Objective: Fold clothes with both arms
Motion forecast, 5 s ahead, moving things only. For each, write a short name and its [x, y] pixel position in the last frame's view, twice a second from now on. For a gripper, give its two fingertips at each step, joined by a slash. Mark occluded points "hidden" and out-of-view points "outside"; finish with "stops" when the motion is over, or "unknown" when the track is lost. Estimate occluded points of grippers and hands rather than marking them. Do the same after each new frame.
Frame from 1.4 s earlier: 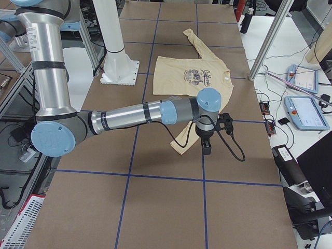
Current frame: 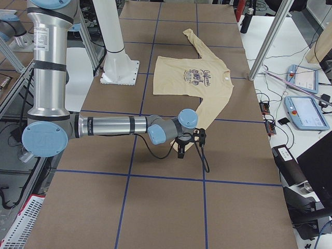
pale yellow long-sleeve shirt: [197, 85] [197, 85] [197, 85] [197, 85] [196, 83] [196, 80] [195, 77] [194, 75] stops
robot's left gripper: outside outside outside outside outside outside outside outside outside outside [194, 8]/[190, 12]
robot's right gripper: [181, 141]/[180, 155] [189, 142]/[186, 155] [185, 144]/[182, 157] [183, 148]/[180, 157] [183, 145]/[183, 145] [199, 105]/[199, 105] [208, 64]/[208, 64] [208, 43]/[208, 43] [207, 40]/[207, 40] [213, 34]/[209, 40] [214, 41]/[208, 50]

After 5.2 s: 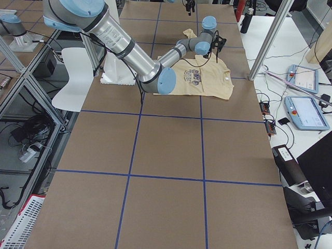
robot's left gripper: [193, 13]/[190, 17] [193, 25]/[191, 27] [193, 28]/[191, 30] [191, 29]/[190, 31] [190, 30]/[189, 31] [189, 31]/[189, 31] [198, 31]/[198, 31] [205, 45]/[205, 45] [211, 64]/[211, 64] [211, 73]/[211, 73] [209, 75]/[213, 74]
robot's right gripper: [213, 50]/[207, 59] [209, 69]/[205, 79] [209, 70]/[205, 80] [208, 71]/[204, 81] [208, 71]/[204, 81] [208, 73]/[204, 84] [210, 88]/[206, 101] [210, 105]/[207, 118] [209, 112]/[206, 126] [209, 114]/[206, 128] [208, 109]/[204, 122]

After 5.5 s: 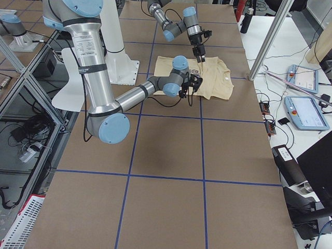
robot's left gripper: [200, 63]/[203, 63] [190, 48]/[191, 48] [190, 48]/[191, 48] [189, 49]/[191, 49] [189, 49]/[191, 49] [189, 49]/[191, 49] [189, 49]/[191, 49] [179, 52]/[181, 53] [167, 56]/[169, 59] [161, 57]/[162, 60] [155, 59]/[156, 62]
robot's right gripper: [192, 87]/[185, 97] [174, 82]/[166, 91] [165, 86]/[157, 94] [160, 88]/[153, 96] [158, 89]/[151, 96] [156, 91]/[152, 96] [153, 93]/[153, 93] [149, 92]/[149, 92] [147, 92]/[147, 92] stops

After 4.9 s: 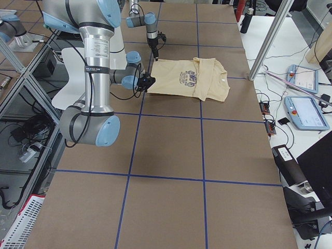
pale yellow long-sleeve shirt: [190, 78] [190, 78] [190, 78] [183, 75] [183, 75] [189, 76] [194, 76] [196, 77] stops
robot's left gripper: [155, 59]/[157, 62] [154, 60]/[155, 62] [153, 58]/[153, 58] [147, 51]/[147, 51] [146, 45]/[146, 45] [169, 43]/[169, 43] [190, 45]/[190, 45] [200, 45]/[200, 45] [205, 52]/[205, 52] [206, 55]/[206, 55] [206, 56]/[206, 56]
robot's right gripper: [146, 92]/[146, 92] [146, 91]/[146, 92] [146, 90]/[146, 90] [139, 83]/[139, 83] [142, 80]/[142, 80] [169, 82]/[169, 83] [194, 86]/[194, 86] [208, 87]/[208, 87] [213, 92]/[213, 92] [213, 95]/[213, 95] [214, 95]/[213, 95]

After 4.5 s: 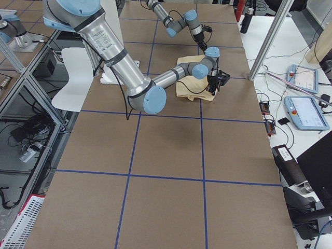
robot's left gripper: [206, 55]/[206, 55] [206, 56]/[206, 56] [206, 55]/[207, 56] [207, 49]/[208, 49] [205, 46]/[206, 46] stops
robot's right gripper: [213, 95]/[213, 95] [214, 95]/[213, 96] [217, 87]/[212, 93] [203, 85]/[197, 92] [187, 87]/[180, 93] [181, 89]/[174, 95] [180, 92]/[173, 98] [178, 95]/[177, 97] [179, 92]/[179, 92] [178, 95]/[177, 95] [180, 92]/[174, 97]

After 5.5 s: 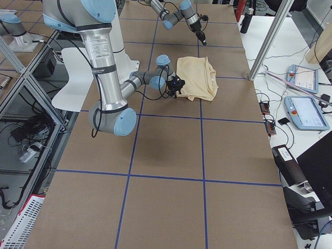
pale yellow long-sleeve shirt: [197, 78] [193, 80] [189, 81] [180, 83] [171, 85] [163, 87] [163, 87] [163, 87] [163, 87] [164, 86] [165, 84]
robot's left gripper: [205, 45]/[206, 46] [205, 46]/[206, 46] [205, 45]/[206, 46] [202, 45]/[203, 45] [191, 51]/[192, 50] [178, 54]/[179, 55] [171, 58]/[173, 59] [170, 61]/[172, 62] [169, 62]/[171, 63] [169, 65]/[170, 66] [170, 65]/[171, 65]
robot's right gripper: [181, 94]/[176, 98] [179, 96]/[179, 96] [166, 92]/[166, 92] [137, 87]/[137, 87] [133, 81]/[130, 84] [161, 73]/[152, 82] [181, 75]/[173, 85] [183, 76]/[174, 86] stops

